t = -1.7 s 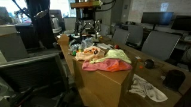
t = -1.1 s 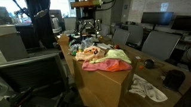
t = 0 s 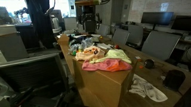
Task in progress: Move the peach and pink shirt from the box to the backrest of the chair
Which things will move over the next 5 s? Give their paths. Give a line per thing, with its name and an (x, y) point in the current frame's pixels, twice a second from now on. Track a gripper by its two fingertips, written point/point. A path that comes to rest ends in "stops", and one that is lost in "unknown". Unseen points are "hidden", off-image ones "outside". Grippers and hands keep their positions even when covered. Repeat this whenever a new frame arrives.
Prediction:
gripper: (96, 29)/(85, 30) (91, 32)/(80, 32) (92, 37)/(82, 37) (93, 43)/(84, 42) (95, 48)/(86, 47) (96, 50)/(88, 50) (95, 51)/(87, 51) (95, 53)/(87, 53) (95, 55)/(89, 55) (94, 55)/(92, 55) (92, 44)/(92, 44)

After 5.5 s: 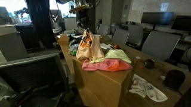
peach shirt with orange print: (89, 48) (80, 42) (71, 40) (64, 40) (57, 40) (50, 41) (41, 44) (36, 46) (37, 48) (41, 50) (43, 52)
gripper: (88, 33)/(88, 33) (81, 26)/(80, 26) (72, 23)/(71, 23) (63, 21)/(62, 21) (55, 20)/(54, 20) (46, 23)/(45, 23) (36, 26)/(35, 26) (29, 29)/(28, 29) (30, 31)/(29, 31) (36, 35)/(35, 35) (41, 40)/(40, 40)

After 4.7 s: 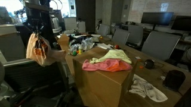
peach shirt with orange print: (43, 51) (44, 54) (44, 54) (46, 57) stops
gripper: (39, 37)/(38, 38) (42, 41)/(41, 41) (44, 42)/(39, 42) (48, 40)/(35, 41) (58, 34)/(46, 37) (79, 25)/(69, 27) (96, 26)/(87, 28) (103, 35)/(95, 34) (105, 42)/(99, 39) (104, 47)/(99, 43) (101, 54)/(97, 50)

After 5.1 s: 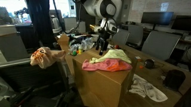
gripper: (101, 55)/(97, 51) (102, 61)/(100, 56) (102, 64)/(100, 59) (103, 68)/(102, 61) (111, 67)/(109, 61) (110, 63)/(108, 59) (109, 67)/(108, 63) (107, 71)/(106, 66) (107, 72)/(107, 67) (107, 71)/(107, 68) (106, 69)/(106, 69)

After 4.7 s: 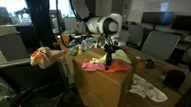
pink shirt with orange print: (107, 66) (107, 65) (106, 63) (100, 54) (90, 46) (74, 44) (64, 42) (56, 39) (51, 37) (47, 36) (38, 40)
gripper: (107, 70)/(107, 68) (106, 69)/(106, 69) (109, 62)/(109, 62) (107, 41)/(106, 40) (90, 29)/(89, 29) (73, 29)/(72, 29) (62, 27)/(62, 27) (53, 23)/(53, 23) (48, 21)/(47, 21) (41, 20)/(41, 20) (32, 24)/(31, 24)

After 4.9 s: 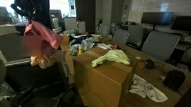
pink shirt with orange print: (39, 40) (32, 41) (24, 41) (17, 43) (14, 47) (16, 48) (18, 48) (21, 50) (24, 52) (26, 53) (27, 53)
gripper: (33, 24)/(32, 24) (24, 23)/(23, 22) (17, 21)/(16, 21) (9, 25)/(8, 25) (5, 29)/(4, 28) (8, 30)/(8, 30) (13, 32)/(12, 32) (20, 36)/(19, 36) (26, 39)/(25, 39) (32, 41)/(31, 41) (36, 42)/(35, 42)

